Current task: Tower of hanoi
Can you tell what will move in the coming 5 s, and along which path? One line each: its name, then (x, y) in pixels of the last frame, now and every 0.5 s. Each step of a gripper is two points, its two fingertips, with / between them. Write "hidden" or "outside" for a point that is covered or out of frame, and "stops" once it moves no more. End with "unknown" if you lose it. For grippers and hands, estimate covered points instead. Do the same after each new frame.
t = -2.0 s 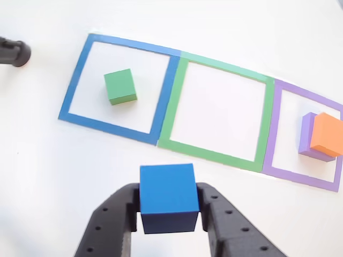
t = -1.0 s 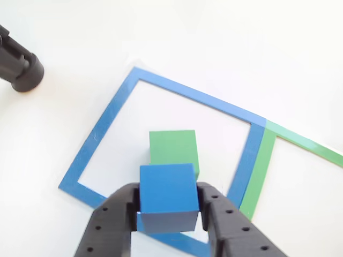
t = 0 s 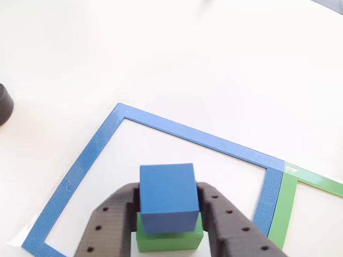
small blue cube: (169, 198) (164, 205) (150, 222) (100, 163) (34, 114) (16, 124) hidden hidden hidden hidden hidden
orange block: hidden hidden hidden hidden (268, 94) (196, 74) (149, 97) (118, 135) (112, 153) (123, 175) (135, 196)
green cube: (169, 215) (156, 218) (144, 232) (101, 169) (38, 121) (20, 130) hidden hidden hidden hidden hidden
black robot gripper: (136, 186)/(200, 185) (107, 187)/(198, 185) (83, 189)/(198, 185) (163, 187)/(198, 185) (167, 187)/(198, 185) (130, 188)/(198, 185) (49, 194)/(198, 185) (9, 202)/(198, 185) (9, 202)/(198, 185) stops

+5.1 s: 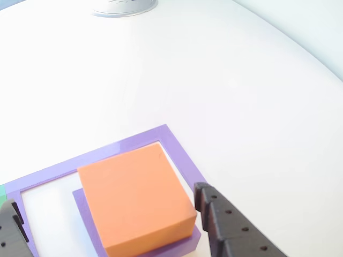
small blue cube: hidden hidden hidden hidden hidden (51, 112) (58, 101) hidden hidden hidden hidden
orange block: (137, 201) (140, 192) (146, 180) (146, 180) (146, 180) (146, 180) (146, 180) (146, 180) (146, 182) (141, 190) (150, 244)
green cube: hidden hidden hidden hidden hidden (55, 116) (48, 115) (0, 150) hidden hidden hidden
black robot gripper: (12, 202)/(198, 185) (43, 193)/(198, 185) (93, 186)/(199, 185) (93, 186)/(199, 185) (93, 186)/(199, 185) (93, 186)/(199, 185) (93, 186)/(199, 185) (93, 186)/(199, 185) (91, 187)/(199, 185) (79, 187)/(198, 185) (47, 192)/(198, 185)

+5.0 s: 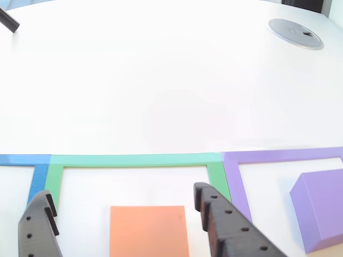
small blue cube: hidden hidden (106, 43) (139, 41) (120, 103) (118, 142) (125, 172) (132, 202) (150, 200) (164, 200) (164, 206)
orange block: (150, 244) (179, 166) (208, 88) (241, 84) (266, 160) (291, 201) (315, 229) (340, 256) stops
green cube: hidden hidden (107, 49) (137, 48) (119, 113) (117, 155) (123, 187) (129, 218) (145, 216) (156, 216) (156, 223)
black robot gripper: (47, 192)/(198, 185) (100, 190)/(198, 185) (154, 188)/(198, 185) (151, 187)/(198, 185) (56, 193)/(198, 185) (32, 195)/(198, 185) (30, 196)/(198, 185) (28, 197)/(198, 185) (28, 197)/(198, 185) (70, 188)/(198, 185) (111, 186)/(198, 185)

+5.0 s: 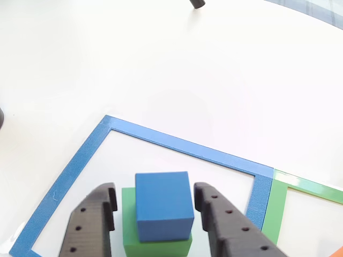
small blue cube: (164, 206) (166, 206) (168, 206) (169, 206) (169, 206) (169, 206) (169, 206) (169, 206) (169, 206) (168, 210) (195, 193)
orange block: (342, 256) hidden hidden hidden (173, 109) (110, 138) (80, 175) hidden (0, 256) hidden hidden
green cube: (156, 223) (152, 235) (147, 247) (118, 169) (69, 102) (37, 126) hidden hidden hidden hidden hidden
black robot gripper: (111, 186)/(198, 185) (121, 186)/(199, 185) (132, 186)/(199, 185) (136, 186)/(199, 185) (136, 186)/(199, 185) (136, 186)/(199, 185) (136, 186)/(199, 185) (136, 186)/(199, 185) (136, 186)/(199, 185) (106, 186)/(199, 185) (103, 187)/(198, 185)

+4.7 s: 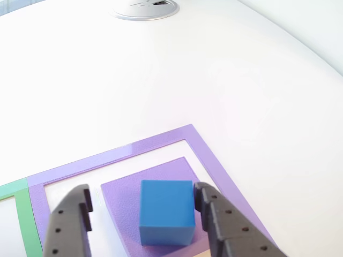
small blue cube: (167, 213) (214, 180) (262, 148) (300, 122) hidden hidden hidden hidden hidden hidden hidden
orange block: hidden hidden hidden (200, 120) (233, 148) (268, 184) (304, 213) (323, 226) (342, 238) hidden hidden
green cube: hidden hidden hidden (86, 102) (91, 114) (101, 139) (119, 161) (126, 165) (133, 168) (141, 181) (153, 191)
black robot gripper: (85, 187)/(198, 185) (114, 187)/(198, 185) (143, 187)/(198, 185) (152, 188)/(198, 185) (79, 192)/(198, 185) (33, 195)/(198, 185) (30, 195)/(198, 185) (30, 195)/(198, 185) (30, 195)/(198, 185) (71, 190)/(198, 185) (108, 186)/(200, 185)

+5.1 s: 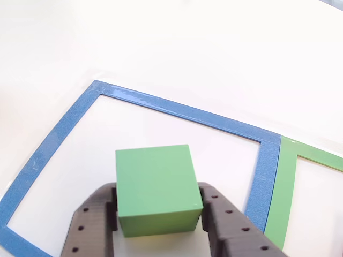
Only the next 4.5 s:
small blue cube: hidden hidden hidden hidden (284, 88) (310, 150) (326, 184) (333, 186) (338, 178) (342, 172)
orange block: hidden hidden (299, 224) (228, 143) (166, 94) (138, 180) (132, 227) (139, 229) (146, 218) (152, 210)

